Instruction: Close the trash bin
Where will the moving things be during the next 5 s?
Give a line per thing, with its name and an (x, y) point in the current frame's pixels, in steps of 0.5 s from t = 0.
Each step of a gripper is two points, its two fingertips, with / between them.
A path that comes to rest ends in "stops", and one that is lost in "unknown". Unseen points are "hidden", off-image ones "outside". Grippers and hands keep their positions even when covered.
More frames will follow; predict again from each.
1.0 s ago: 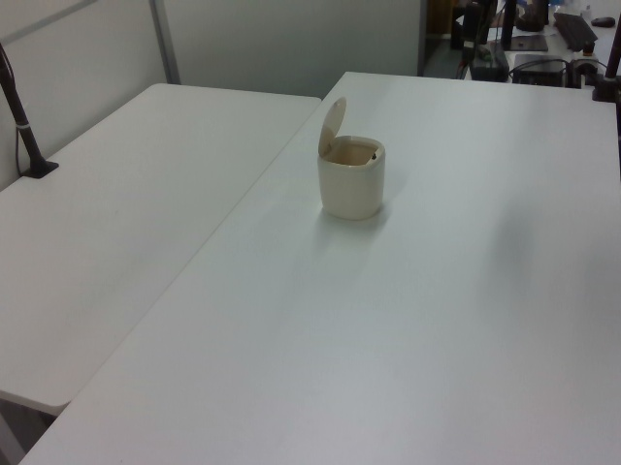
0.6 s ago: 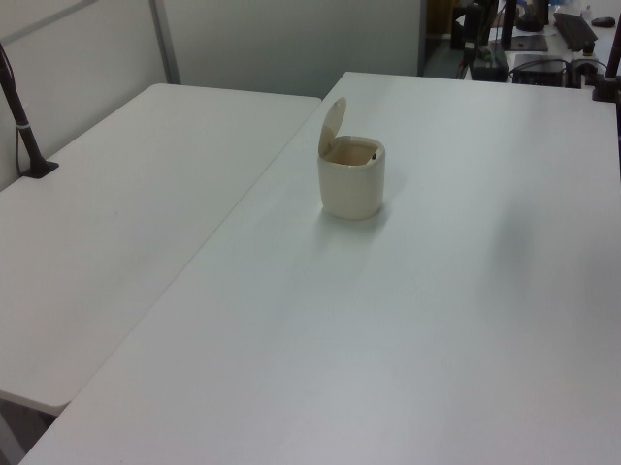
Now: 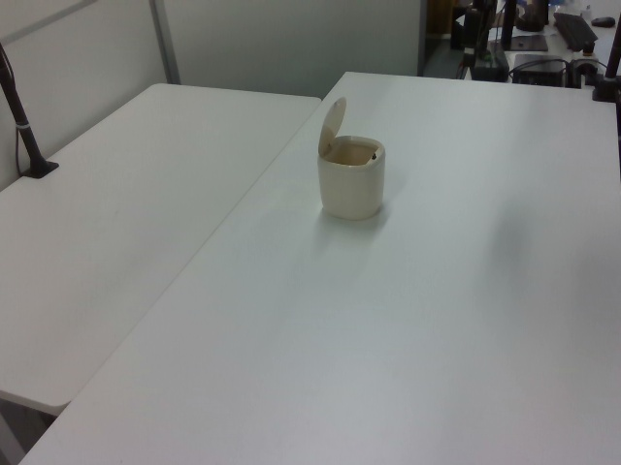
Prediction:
cream trash bin lid: (332, 126) (332, 126) (332, 126) (332, 126) (332, 126) (332, 126) (337, 128) (347, 142) (350, 151) stops
gripper: (479, 51)/(468, 66) (468, 66)/(458, 82) (389, 91)/(382, 98) (350, 67)/(347, 71) (319, 85)/(315, 88) (315, 93)/(314, 93) (335, 109)/(335, 109) (360, 138)/(360, 139) (366, 148)/(366, 148) (381, 124)/(378, 128) (458, 69)/(447, 82)

